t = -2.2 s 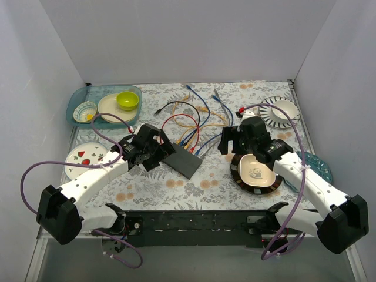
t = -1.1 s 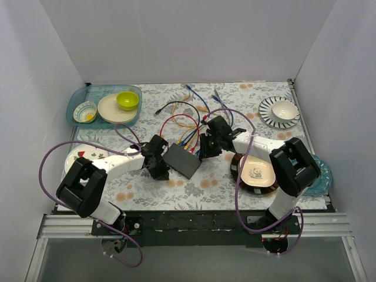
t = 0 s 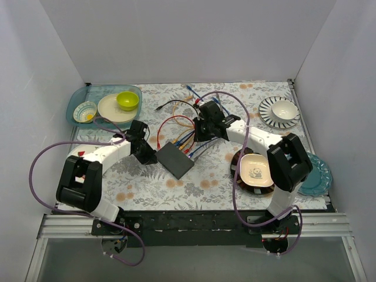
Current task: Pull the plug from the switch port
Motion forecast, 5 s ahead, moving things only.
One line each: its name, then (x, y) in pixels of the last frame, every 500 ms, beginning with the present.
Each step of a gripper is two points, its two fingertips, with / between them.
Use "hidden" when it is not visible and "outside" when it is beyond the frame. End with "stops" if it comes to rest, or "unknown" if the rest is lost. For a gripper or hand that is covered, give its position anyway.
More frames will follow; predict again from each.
black network switch: (175, 160) (175, 160) (176, 160) (177, 158) (177, 155) (177, 155) (173, 147) (166, 131) (168, 126) (175, 132) (175, 132)
gray ethernet cable: (214, 129) (214, 129) (214, 131) (219, 135) (223, 139) (223, 139) (219, 144) (207, 157) (189, 169) (164, 183) (164, 183)
blue ethernet cable: (215, 127) (215, 127) (215, 130) (220, 133) (224, 136) (224, 136) (220, 142) (207, 157) (188, 169) (164, 182) (164, 182)
red ethernet cable: (177, 132) (177, 132) (179, 133) (186, 134) (192, 135) (192, 135) (193, 134) (192, 133) (188, 141) (187, 153) (187, 153)
blue ethernet cable: (194, 116) (194, 116) (197, 118) (204, 119) (210, 120) (210, 120) (213, 124) (214, 139) (201, 163) (187, 186) (187, 186)
black ethernet cable: (182, 118) (182, 118) (186, 118) (197, 121) (207, 123) (207, 123) (210, 127) (211, 140) (201, 158) (191, 175) (191, 175)
yellow ethernet cable: (183, 119) (183, 119) (185, 120) (192, 122) (199, 124) (199, 124) (201, 128) (200, 144) (183, 163) (163, 173) (163, 173)
yellow ethernet cable: (204, 126) (204, 126) (206, 129) (213, 134) (219, 139) (219, 139) (216, 143) (209, 152) (202, 156) (198, 160) (198, 160)
lime green bowl: (128, 100) (128, 100) (128, 100) (128, 100) (128, 100) (128, 100) (128, 100) (126, 99) (123, 94) stops
cream round plate: (117, 109) (117, 109) (117, 109) (117, 109) (117, 109) (117, 109) (117, 109) (116, 107) (114, 102) stops
robot's left gripper: (156, 162)/(157, 162) (163, 175)/(164, 174) (166, 172)/(167, 171) (161, 149)/(163, 148) (172, 173)/(173, 172) (181, 182)/(182, 181) (182, 172)/(182, 171) (157, 150)/(158, 149) (153, 138)/(154, 137) (152, 144)/(153, 143) (149, 156)/(151, 154)
robot's right gripper: (194, 140)/(194, 140) (193, 156)/(193, 156) (190, 162)/(190, 162) (190, 153)/(190, 153) (188, 120)/(188, 120) (193, 131)/(193, 131) (197, 136)/(197, 136) (188, 139)/(188, 139) (177, 158)/(177, 158) (188, 151)/(188, 151) (193, 125)/(193, 125)

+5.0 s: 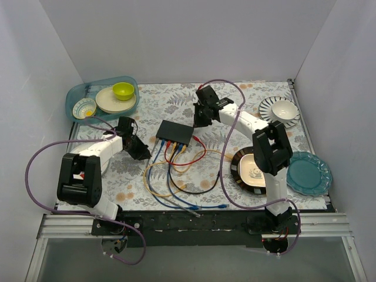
gray ethernet cable: (164, 183) (164, 183) (164, 183) (164, 183) (170, 187) (175, 190) stops
blue ethernet cable: (164, 182) (164, 182) (164, 182) (164, 182) (168, 185) (174, 188) stops
red ethernet cable: (187, 153) (186, 159) (187, 156) (187, 153) (192, 152) (198, 152) stops
blue ethernet cable: (187, 186) (187, 186) (187, 186) (187, 186) (193, 188) (200, 189) stops
black ethernet cable: (191, 175) (191, 175) (191, 175) (191, 175) (198, 175) (205, 175) stops
yellow ethernet cable: (163, 173) (163, 173) (163, 173) (163, 173) (168, 173) (174, 174) stops
yellow ethernet cable: (198, 160) (199, 164) (199, 163) (199, 162) (203, 159) (209, 157) stops
robot's left gripper: (150, 157)/(151, 156) (151, 164)/(153, 162) (142, 151)/(155, 135) (144, 151)/(150, 144) (154, 151)/(155, 150) (159, 158)/(164, 152) (155, 148)/(165, 133) (162, 145)/(166, 138) (162, 151)/(166, 145) (162, 146)/(166, 142) (166, 144)/(168, 142)
robot's right gripper: (194, 126)/(194, 126) (211, 162)/(211, 162) (203, 140)/(211, 139) (193, 128)/(194, 128) (193, 129)/(193, 129) (197, 139)/(198, 139) (181, 124)/(181, 124) (179, 127)/(179, 127) (183, 130)/(183, 130) stops

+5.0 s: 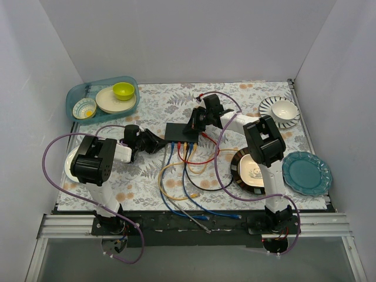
black network switch: (182, 133) (182, 134) (182, 136) (181, 138) (179, 143) (180, 143) (190, 140) (199, 139) stops
gray ethernet cable: (177, 190) (178, 192) (179, 195) (180, 199) (182, 204) (182, 204) (181, 200) stops
blue ethernet cable: (175, 189) (176, 190) (177, 192) (177, 195) (178, 199) (179, 200) (180, 196) stops
red ethernet cable: (199, 152) (200, 152) (201, 152) (202, 154) (200, 157) (201, 157) (208, 157) (215, 158) stops
blue ethernet cable: (201, 190) (203, 191) (205, 192) (207, 194) (209, 196) (210, 196) (211, 195) stops
black ethernet cable: (206, 175) (208, 175) (209, 176) (210, 178) (211, 181) (211, 181) (214, 180) (216, 181) stops
yellow ethernet cable: (176, 174) (177, 175) (178, 176) (178, 178) (179, 182) (179, 183) (181, 181) (183, 179) stops
yellow ethernet cable: (210, 157) (212, 157) (213, 157) (214, 158) (214, 161) (214, 161) (218, 161) (222, 162) stops
robot's left gripper: (166, 144)/(168, 142) (167, 145)/(168, 143) (167, 149)/(169, 147) (167, 151)/(168, 150) (165, 158)/(167, 156) (165, 158)/(166, 157) (172, 149)/(174, 148) (182, 148)/(184, 146) (185, 145)/(186, 143) (185, 145)/(186, 144) (183, 150)/(184, 149)
robot's right gripper: (183, 131)/(183, 131) (183, 130)/(183, 130) (181, 132)/(181, 132) (173, 139)/(173, 139) (172, 140)/(172, 140) (179, 129)/(179, 129) (194, 128)/(194, 128) (207, 130)/(207, 130) (196, 130)/(196, 130) (196, 137)/(196, 137) (193, 137)/(193, 137)

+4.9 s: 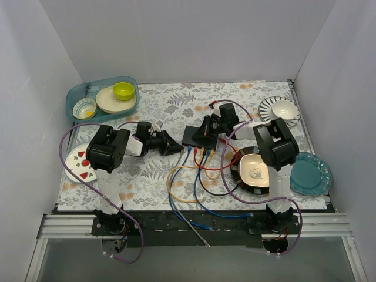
gray ethernet cable: (183, 199) (182, 201) (178, 199) (177, 198) (177, 198) (177, 198) (177, 199) (174, 203) stops
blue ethernet cable: (182, 194) (182, 194) (182, 194) (182, 194) (182, 194) (182, 194) (182, 196) (178, 198) (173, 196) stops
robot's left gripper: (183, 150)/(184, 148) (180, 152)/(181, 151) (162, 143)/(166, 137) (183, 149)/(187, 144) (188, 148)/(191, 144) (189, 148)/(191, 146) (189, 149)/(191, 148) (181, 157)/(182, 155) (158, 150)/(166, 143) (191, 151)/(195, 147) (195, 150)/(198, 146)

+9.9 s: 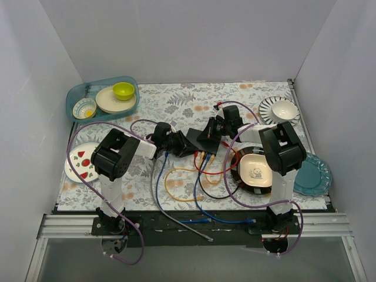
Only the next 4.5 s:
red ethernet cable: (217, 161) (217, 161) (217, 161) (211, 165) (192, 175) (185, 182) stops
robot's left gripper: (196, 152)/(198, 149) (196, 153)/(198, 150) (196, 153)/(198, 152) (193, 164)/(195, 162) (155, 166)/(159, 162) (174, 145)/(180, 140) (199, 159)/(203, 155) (201, 156)/(205, 152) stops

